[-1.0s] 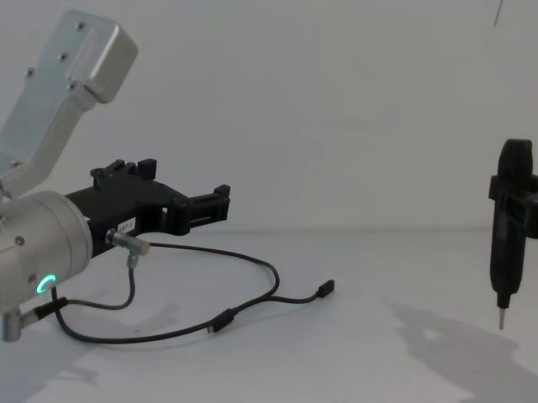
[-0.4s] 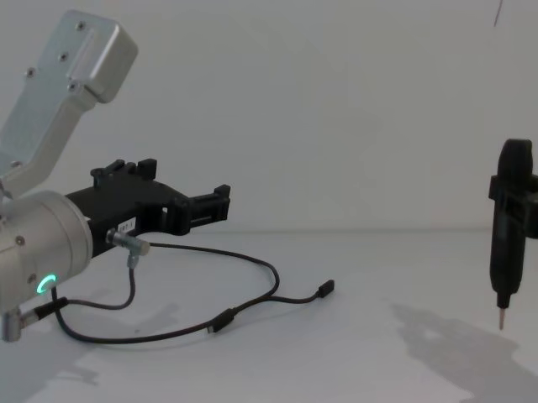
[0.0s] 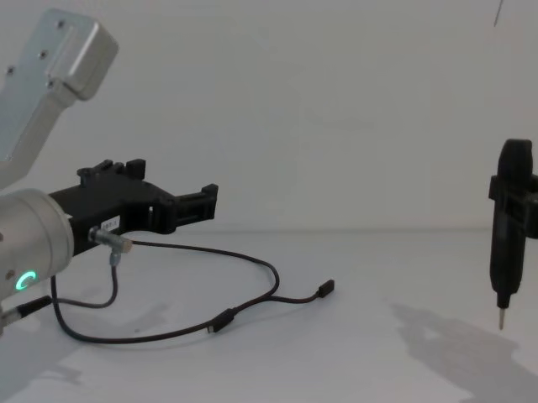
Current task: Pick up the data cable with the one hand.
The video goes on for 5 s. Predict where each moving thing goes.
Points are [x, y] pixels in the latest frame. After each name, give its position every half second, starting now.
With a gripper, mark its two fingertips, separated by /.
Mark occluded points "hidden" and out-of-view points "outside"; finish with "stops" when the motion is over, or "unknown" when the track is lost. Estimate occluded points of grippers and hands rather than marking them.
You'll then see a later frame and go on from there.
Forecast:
black data cable: [192, 287] [192, 287] [192, 287] [192, 287] [192, 287] [192, 287] [198, 291] [194, 291] [190, 285] [187, 279] [187, 275]
black voltage tester pen: [509, 227] [509, 227] [509, 227] [509, 227] [509, 227] [509, 227] [509, 227] [509, 227] [509, 227] [509, 227] [495, 217]
left gripper: [138, 168]/[212, 194] [143, 207]/[208, 235] [169, 244]/[227, 276] [198, 260]/[249, 290] [226, 276]/[270, 304] [255, 292]/[292, 317] [273, 303]/[285, 313] [268, 302]/[274, 309] [252, 278]/[257, 284] [239, 256]/[244, 262] [234, 248]/[239, 255]
right gripper: [494, 188]/[514, 185] [494, 188]/[514, 185] [494, 188]/[514, 185] [494, 188]/[514, 185] [494, 188]/[514, 185] [494, 188]/[514, 185] [494, 188]/[514, 185] [494, 188]/[514, 185] [494, 188]/[514, 185] [494, 188]/[514, 185] [480, 179]/[499, 176]

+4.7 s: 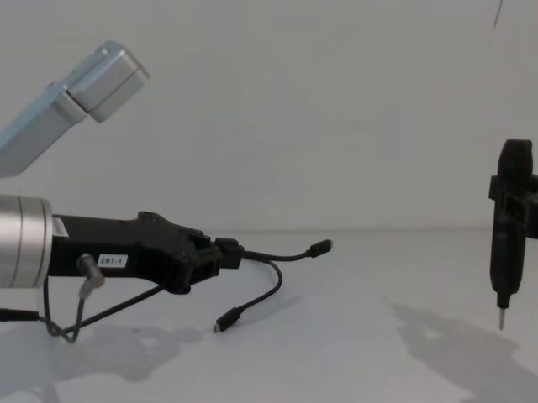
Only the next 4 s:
black voltage tester pen: [509, 227] [485, 210] [461, 193] [431, 177] [393, 163] [355, 149] [342, 145] [347, 147] [350, 152]
right gripper: [494, 188]/[514, 185] [471, 173]/[490, 170] [448, 158]/[466, 155] [419, 143]/[437, 141] [383, 129]/[399, 129] [347, 115]/[362, 117] [335, 111]/[350, 113] [340, 113]/[355, 115] [341, 117]/[357, 119]

